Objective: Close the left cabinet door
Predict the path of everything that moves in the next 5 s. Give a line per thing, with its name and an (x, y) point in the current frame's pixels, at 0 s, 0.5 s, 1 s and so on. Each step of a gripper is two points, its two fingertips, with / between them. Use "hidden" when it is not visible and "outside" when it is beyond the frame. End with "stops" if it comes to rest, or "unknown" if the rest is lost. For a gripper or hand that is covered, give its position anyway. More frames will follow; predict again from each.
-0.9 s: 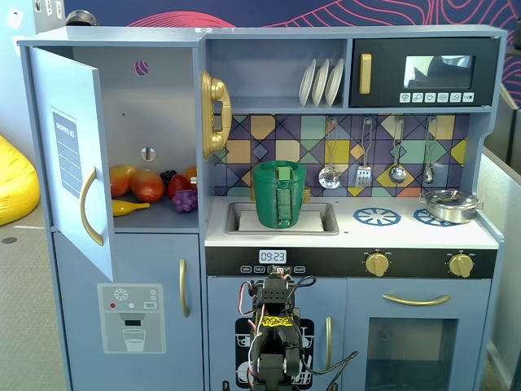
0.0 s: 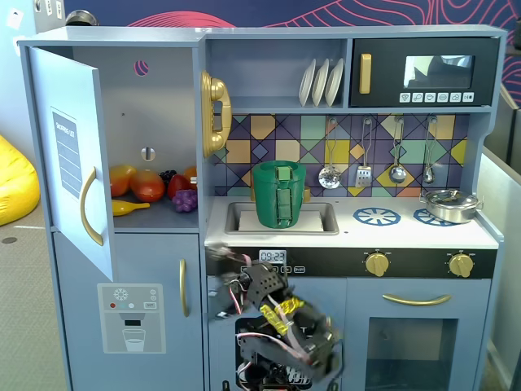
blue cabinet door with shopping list: (72, 153) (72, 153) (72, 153) (72, 153) (80, 152) (99, 147) (113, 141) (118, 137) stops
black robot gripper: (209, 309)/(210, 319) (99, 313)/(99, 325) (20, 302)/(19, 315) (27, 279)/(24, 291) (49, 275)/(44, 285) (84, 236)/(79, 247) (127, 213)/(118, 221) (161, 214)/(153, 222) (225, 273)/(223, 283) (266, 302)/(266, 312) (274, 309)/(274, 319)

